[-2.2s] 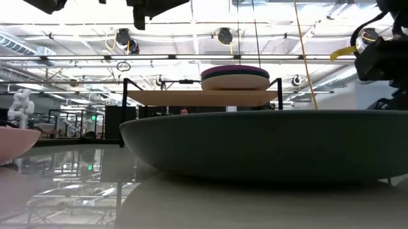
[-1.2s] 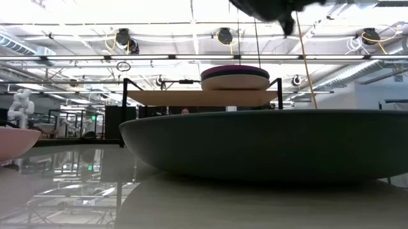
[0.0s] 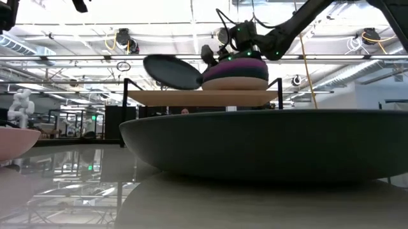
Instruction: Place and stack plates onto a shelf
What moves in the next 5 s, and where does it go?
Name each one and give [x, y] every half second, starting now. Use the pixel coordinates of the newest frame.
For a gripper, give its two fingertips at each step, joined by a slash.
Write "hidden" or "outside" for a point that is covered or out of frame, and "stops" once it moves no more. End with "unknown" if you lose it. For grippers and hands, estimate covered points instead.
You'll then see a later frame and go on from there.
dark teal plate: [173, 72] [170, 76] [169, 81] stops
magenta plate: hidden hidden hidden hidden hidden hidden hidden hidden [221, 66] [187, 5] [168, 24]
robot's left gripper: outside outside outside outside outside [196, 75]/[182, 81] [193, 126]/[176, 139] [188, 139]/[187, 140] [197, 70]/[197, 70] outside [160, 27]/[160, 28]
robot's right gripper: [197, 81]/[197, 81] [193, 73]/[194, 74] [193, 70]/[195, 73] [206, 10]/[207, 13] outside outside outside outside outside stops

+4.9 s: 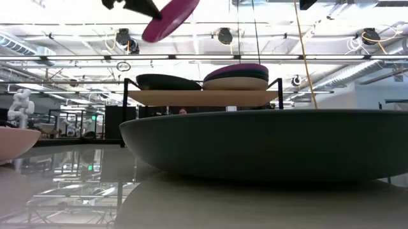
magenta plate: [171, 17] [164, 49] [169, 73] [170, 80] stops
grey-green plate: [284, 146] [284, 146] [284, 146] [284, 146] [284, 146] [284, 146] [284, 146] [288, 137] [295, 123] [301, 110] [260, 72]
robot's left gripper: [162, 18]/[162, 18] [154, 52]/[154, 53] [158, 70]/[157, 71] [153, 50]/[153, 52] outside outside outside outside outside outside outside
robot's right gripper: outside outside outside outside outside [292, 17]/[286, 22] [301, 92]/[294, 96] [281, 112]/[269, 122] [276, 134]/[266, 141] [270, 151]/[264, 155] [246, 94]/[246, 94]

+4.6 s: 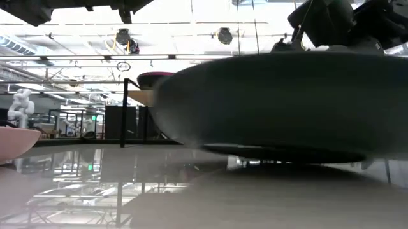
grey-green plate: [303, 107] [250, 63] [197, 19] [175, 43] [173, 71] [170, 75] stops
light pink plate: [1, 144] [1, 144] [1, 144] [1, 144] [1, 144] [1, 144] [1, 144] [2, 144] [2, 144] [3, 145] [18, 134]
robot's left gripper: outside outside outside outside outside outside [154, 0]/outside [127, 58]/[119, 48] [56, 106]/[35, 94] [28, 147]/[4, 141] [26, 144]/[25, 144]
robot's right gripper: [267, 150]/[264, 152] [236, 67]/[236, 67] [214, 12]/[214, 12] [191, 50]/[191, 50] [197, 66]/[198, 66] [192, 55]/[196, 59] outside outside outside/[265, 1] outside outside

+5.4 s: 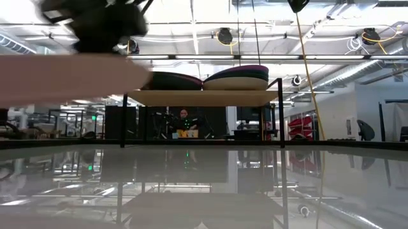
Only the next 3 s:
light pink plate: [57, 80] [179, 34] [175, 50] [171, 67] [170, 73] stops
robot's left gripper: [110, 91]/[109, 90] [165, 35]/[165, 35] [161, 73]/[161, 72] [154, 77]/[159, 75] outside outside [130, 6]/[129, 2]
robot's right gripper: outside outside outside/[273, 3] outside/[272, 5] outside outside/[310, 1] [330, 5]/[321, 15]

